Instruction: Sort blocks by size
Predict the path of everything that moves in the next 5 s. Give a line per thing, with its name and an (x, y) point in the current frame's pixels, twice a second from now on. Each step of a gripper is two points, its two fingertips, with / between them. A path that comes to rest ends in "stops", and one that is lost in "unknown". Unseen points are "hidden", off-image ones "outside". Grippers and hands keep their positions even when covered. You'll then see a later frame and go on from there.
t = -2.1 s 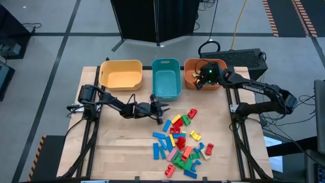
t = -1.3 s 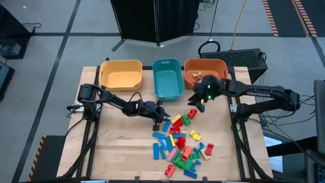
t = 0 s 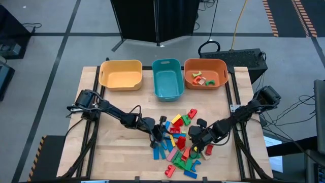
yellow arch block: hidden hidden hidden (206, 134) (205, 134) (204, 132) (200, 122) (197, 108) (197, 90) (198, 73) (197, 75)
robot's left gripper: (172, 135)/(171, 139) (174, 133)/(171, 141) (174, 131)/(172, 139) (174, 131)/(172, 139) (174, 131)/(172, 139) (174, 129)/(173, 137) (174, 128)/(173, 136) stops
robot's right gripper: (190, 139)/(191, 134) (196, 137)/(198, 133) (205, 137)/(207, 134) (208, 141)/(214, 135) (205, 140)/(212, 135) (206, 138)/(209, 135) (201, 129)/(204, 126) (197, 115)/(200, 112) (198, 92)/(202, 89) (198, 79)/(201, 77) (200, 79)/(203, 77)

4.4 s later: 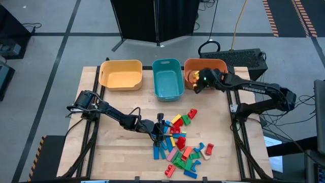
robot's left gripper: (173, 128)/(172, 135) (173, 126)/(172, 134) (172, 126)/(172, 134) (172, 126)/(172, 134) (172, 126)/(172, 134) (174, 129)/(173, 137) (174, 130)/(172, 138) (175, 132)/(173, 140) (187, 136)/(185, 144) (189, 136)/(187, 144) (180, 132)/(180, 140)
robot's right gripper: (198, 80)/(201, 78) (200, 79)/(204, 77) (200, 78)/(203, 76) (198, 78)/(204, 75) (197, 75)/(202, 72) (193, 90)/(197, 85) (191, 108)/(193, 101) (190, 123)/(191, 116) (191, 124)/(193, 118) stops

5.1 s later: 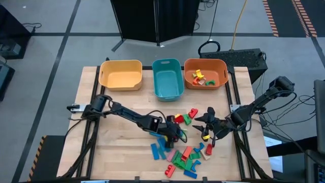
light green arch block: (183, 134) (184, 134) (185, 134) (185, 133) (185, 131) (186, 130) (186, 130) (187, 130) (187, 130) (187, 128) (189, 116)
robot's left gripper: (177, 129)/(177, 137) (181, 129)/(181, 137) (185, 134)/(184, 141) (186, 135)/(185, 139) (185, 135)/(185, 135) (185, 133)/(185, 133) (186, 134)/(186, 134) (187, 133)/(187, 133) (187, 133)/(187, 133) (187, 132)/(187, 134) (186, 126)/(185, 132)
robot's right gripper: (193, 126)/(195, 120) (193, 126)/(195, 120) (193, 126)/(195, 120) (193, 126)/(195, 120) (193, 126)/(195, 120) (191, 128)/(193, 122) (187, 128)/(189, 121) (188, 128)/(188, 124) (188, 127)/(188, 125) (188, 125)/(188, 125) (191, 113)/(191, 113)

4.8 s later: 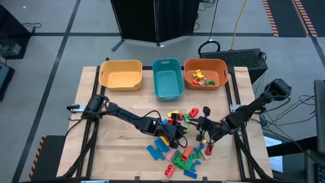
light green arch block: (186, 126) (193, 102) (204, 80) hidden hidden hidden (210, 82) stops
blue arch block: (199, 147) (199, 147) (199, 147) (199, 147) (199, 147) (199, 147) (199, 147) (199, 146) (199, 145) (198, 143) (198, 133)
red notched block: (167, 139) hidden hidden hidden (165, 136) hidden hidden hidden hidden (167, 130) (167, 130)
robot's left gripper: (187, 128)/(186, 132) (183, 124)/(183, 132) (182, 125)/(182, 132) (182, 124)/(182, 131) (182, 127)/(181, 134) (183, 131)/(182, 138) (185, 138)/(183, 145) (183, 141)/(183, 148) (182, 139)/(182, 146) (182, 136)/(183, 143) (182, 136)/(183, 143)
robot's right gripper: (189, 120)/(189, 120) (196, 96)/(196, 96) (208, 77)/(208, 77) (208, 74)/(209, 74) (206, 76)/(209, 74) (197, 83)/(199, 81) (195, 110)/(196, 107) (200, 139)/(199, 135) (201, 149)/(200, 145) (200, 146)/(198, 141) (197, 143)/(197, 142)

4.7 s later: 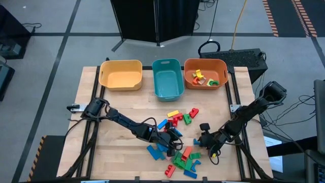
blue arch block: (198, 142) (197, 126) (196, 110) (200, 90) (205, 77) hidden hidden hidden hidden (210, 77) (210, 77)
robot's right gripper: (199, 145)/(198, 142) (196, 140)/(196, 139) (193, 118)/(194, 118) (199, 91)/(199, 91) (205, 77)/(206, 77) (206, 77)/(207, 76) (205, 77)/(207, 76) (204, 76)/(207, 74) (199, 82)/(201, 80) (199, 115)/(200, 112) (203, 134)/(203, 131)

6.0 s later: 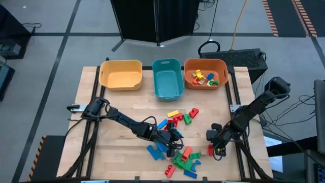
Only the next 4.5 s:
red arch block: (211, 150) (210, 149) (204, 139) (196, 116) (192, 99) (196, 83) (207, 72) (208, 73) hidden (210, 73)
robot's right gripper: (211, 148)/(211, 144) (211, 145)/(211, 144) (205, 136)/(205, 135) (198, 113)/(198, 113) (195, 98)/(196, 97) (199, 83)/(200, 82) (210, 73)/(211, 73) (207, 73)/(210, 72) (200, 77)/(204, 75) (196, 93)/(197, 90)

